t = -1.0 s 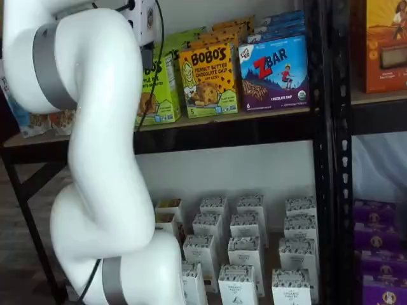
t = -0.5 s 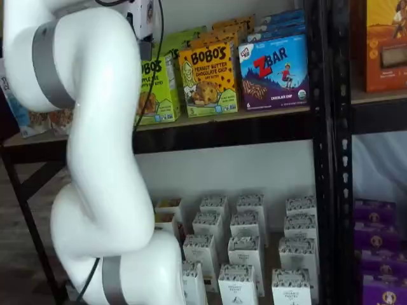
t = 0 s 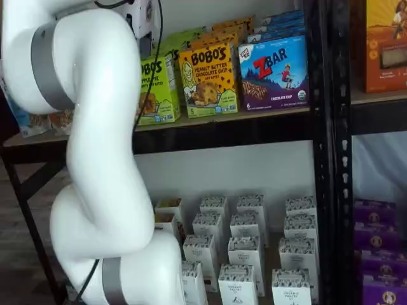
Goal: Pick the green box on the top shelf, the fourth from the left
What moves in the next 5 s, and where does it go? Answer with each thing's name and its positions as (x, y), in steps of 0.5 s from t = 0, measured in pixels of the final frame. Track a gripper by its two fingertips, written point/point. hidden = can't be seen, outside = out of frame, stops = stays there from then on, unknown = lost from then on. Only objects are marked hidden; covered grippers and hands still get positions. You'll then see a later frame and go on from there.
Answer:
black two-finger gripper: (130, 71)/(142, 74) (132, 67)/(143, 71) (135, 67)/(146, 71) (139, 71)/(150, 74) (143, 74)/(153, 76) (148, 77)/(156, 78) (152, 79)/(158, 79) (155, 80)/(158, 79) stops

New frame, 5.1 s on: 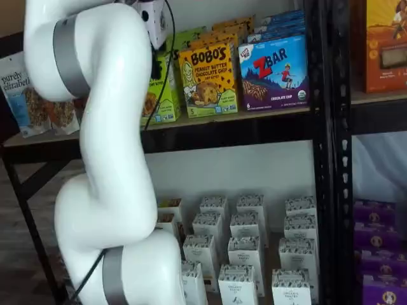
black two-finger gripper: (156, 79)/(159, 78) (155, 80)/(158, 79) (155, 80)/(158, 79) (156, 79)/(158, 78) (156, 79)/(158, 78) (155, 77)/(157, 76) (152, 74)/(155, 72) (148, 72)/(151, 71) (146, 73)/(149, 72) (148, 77)/(151, 75) (151, 81)/(154, 79)

